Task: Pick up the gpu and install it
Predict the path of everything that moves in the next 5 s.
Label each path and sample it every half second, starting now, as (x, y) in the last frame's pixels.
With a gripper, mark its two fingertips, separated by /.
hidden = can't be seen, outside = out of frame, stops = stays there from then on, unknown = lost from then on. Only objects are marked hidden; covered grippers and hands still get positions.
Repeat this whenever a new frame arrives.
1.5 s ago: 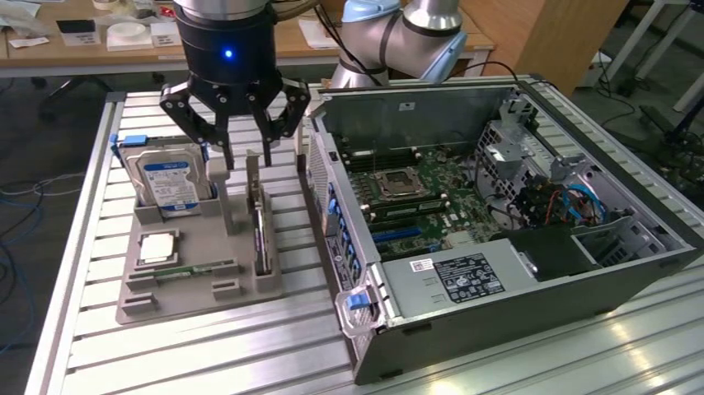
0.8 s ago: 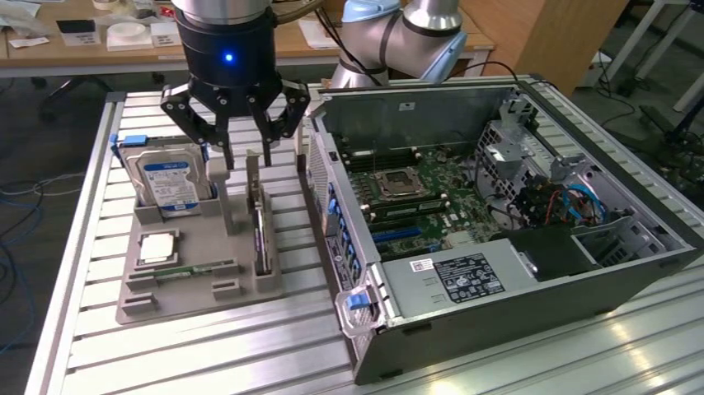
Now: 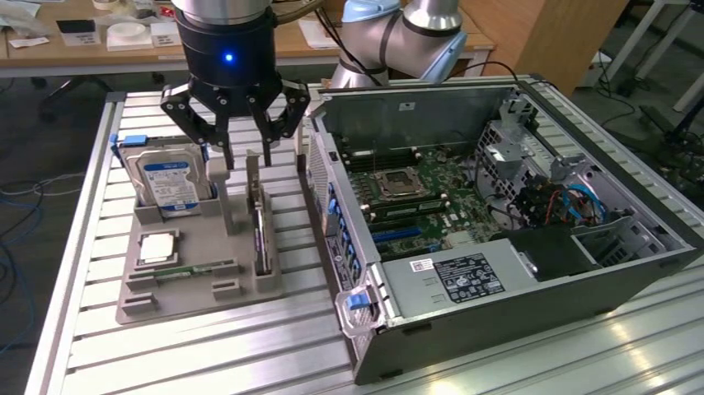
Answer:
gripper: (266, 162)/(233, 164) (266, 163)/(233, 165) (267, 166)/(234, 168) (267, 168)/(234, 171) (267, 172)/(235, 175) (267, 172)/(235, 175) (268, 174)/(235, 176) (268, 177)/(236, 179) (268, 180)/(236, 183) stops

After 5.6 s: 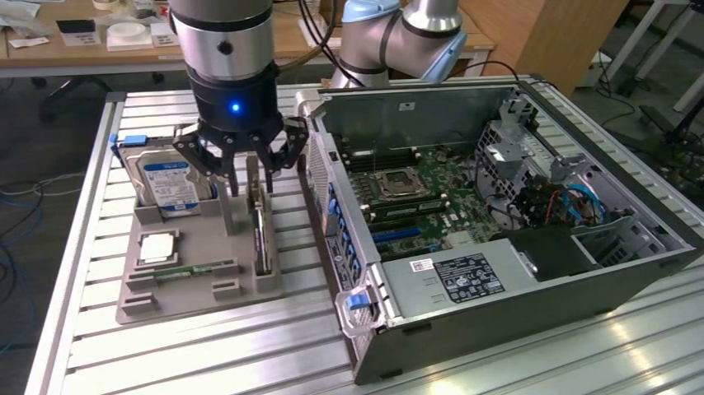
gripper: (269, 187)/(238, 190) (269, 192)/(239, 195) (270, 197)/(240, 200) (270, 199)/(240, 202) (270, 202)/(240, 205) (270, 206)/(241, 210) (271, 209)/(242, 213) (272, 210)/(243, 213) (274, 212)/(245, 215) (275, 216)/(247, 219) (275, 219)/(247, 222)

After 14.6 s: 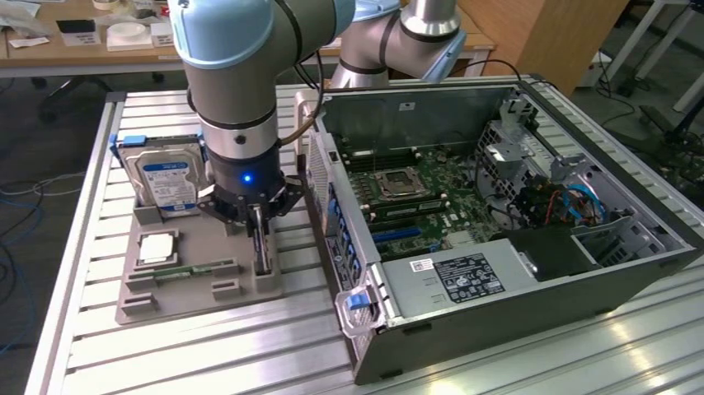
graphics card: (261, 229) (260, 226) (260, 223) (260, 220) (259, 216) (258, 210) (258, 204) (257, 197) (256, 190) (255, 183) (254, 174)
gripper: (265, 229)/(254, 230) (265, 227)/(253, 229) (265, 223)/(253, 225) (264, 218)/(252, 220) (264, 213)/(252, 214) (263, 208)/(251, 209) (263, 202)/(250, 203) (262, 195)/(249, 197) (261, 188)/(248, 190) (260, 181)/(247, 183) (259, 173)/(246, 175)

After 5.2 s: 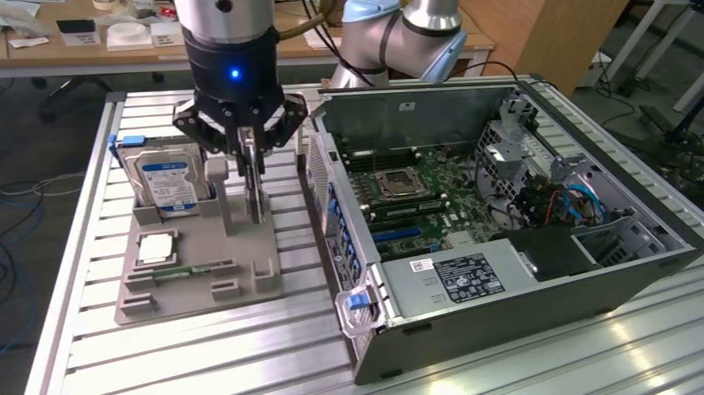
graphics card: (253, 171) (252, 162) (251, 153) (250, 144) (249, 137) (248, 130) (247, 123) (247, 120) (247, 120) (250, 119) (256, 119)
gripper: (259, 170)/(245, 171) (258, 161)/(244, 163) (257, 152)/(242, 154) (256, 145)/(241, 146) (256, 138)/(240, 139) (255, 131)/(239, 132) (254, 125)/(238, 126) (254, 122)/(238, 123) (254, 122)/(238, 123) (256, 122)/(240, 123) (263, 121)/(248, 122)

